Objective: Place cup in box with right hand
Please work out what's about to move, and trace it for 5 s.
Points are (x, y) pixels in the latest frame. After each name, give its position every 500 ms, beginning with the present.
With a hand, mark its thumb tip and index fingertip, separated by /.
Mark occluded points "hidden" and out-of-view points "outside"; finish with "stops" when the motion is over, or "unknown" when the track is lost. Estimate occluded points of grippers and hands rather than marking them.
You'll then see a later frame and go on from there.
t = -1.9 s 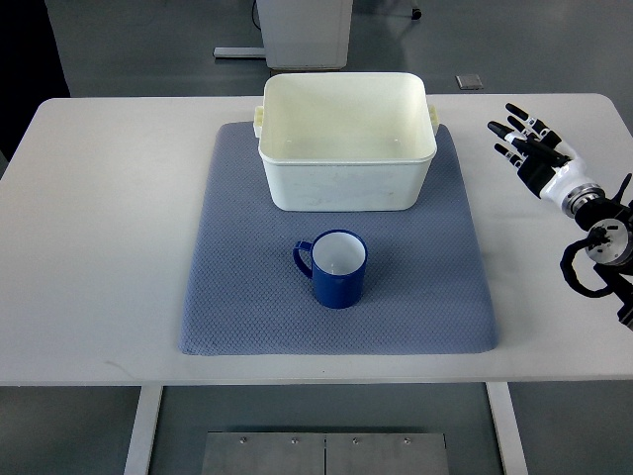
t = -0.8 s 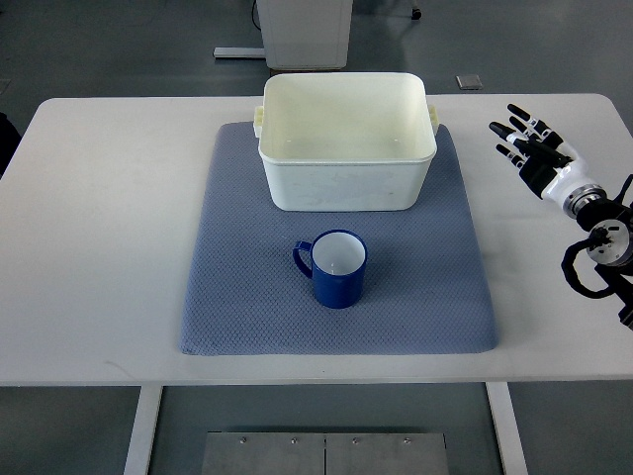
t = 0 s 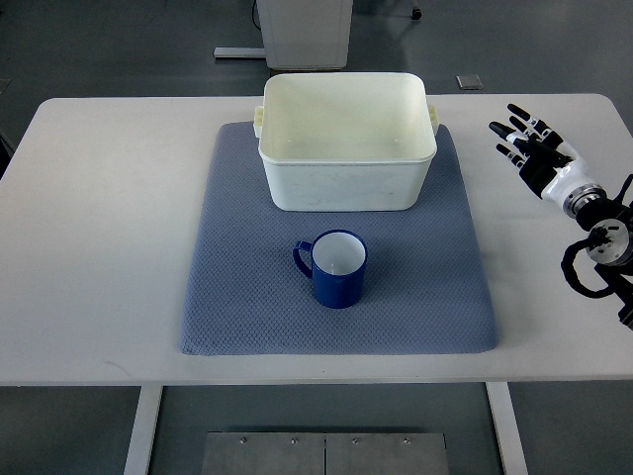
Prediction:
right robot hand: (491, 125)/(509, 106) (492, 125)/(511, 106) (497, 113)/(517, 93) (493, 125)/(512, 99) (489, 138)/(508, 106) (518, 161)/(531, 119) (546, 223)/(550, 157) (489, 289)/(484, 216) (423, 293)/(421, 224) (395, 293)/(395, 225) (368, 293)/(369, 226)

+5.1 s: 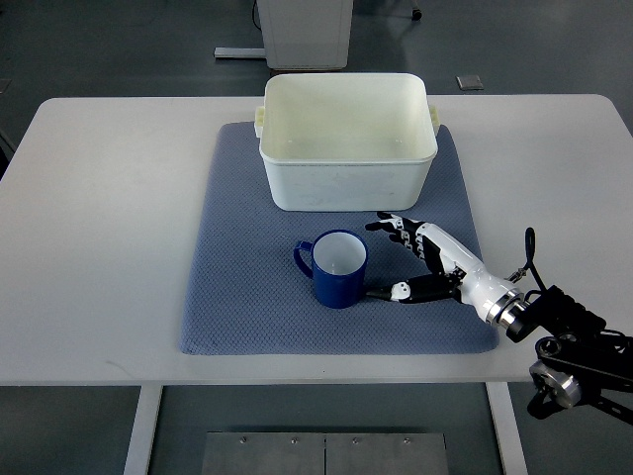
blue cup: (335, 268) (335, 268) (335, 268) (335, 268) (333, 269) (327, 269) (317, 268) (329, 262) (348, 224) (342, 169) (332, 114)
right robot hand: (365, 293)/(366, 227) (349, 296)/(349, 228) (336, 297)/(337, 229) (325, 299)/(328, 232) (316, 301)/(317, 236) (307, 299)/(311, 239) (298, 293)/(309, 243) (310, 286)/(321, 236) (327, 248)/(342, 198) (317, 190)/(336, 142) (304, 131)/(328, 84)

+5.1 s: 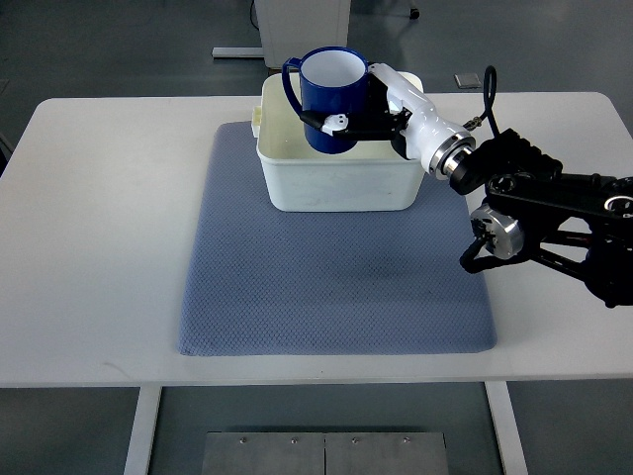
blue cup: (329, 98) (319, 84) (321, 82) (318, 75) (324, 78) (330, 84) (335, 101) (336, 105) (338, 102) (337, 156) (339, 166)
right robot hand: (301, 115)/(325, 68) (289, 99)/(313, 57) (294, 94)/(316, 55) (288, 86)/(313, 49) (294, 88)/(319, 52) (300, 93)/(326, 58) (307, 110)/(331, 76) (308, 113)/(332, 80) (310, 110)/(334, 77) (308, 124)/(329, 76) (305, 112)/(328, 61)

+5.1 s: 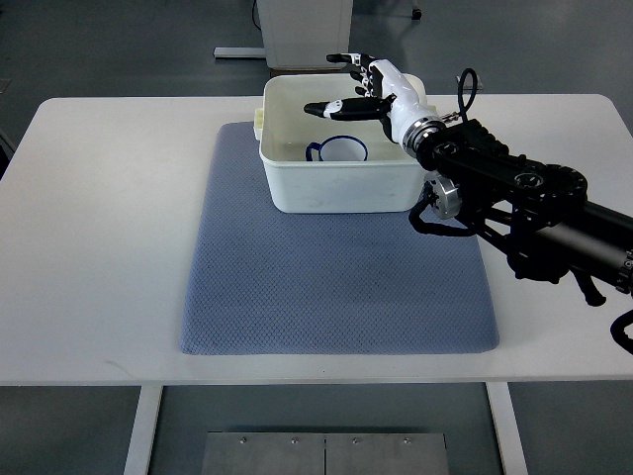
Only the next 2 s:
right robot hand: (305, 108)/(327, 57) (363, 73)/(390, 26) (441, 79)/(473, 37) (507, 77)/(535, 50) (539, 114)/(563, 94)

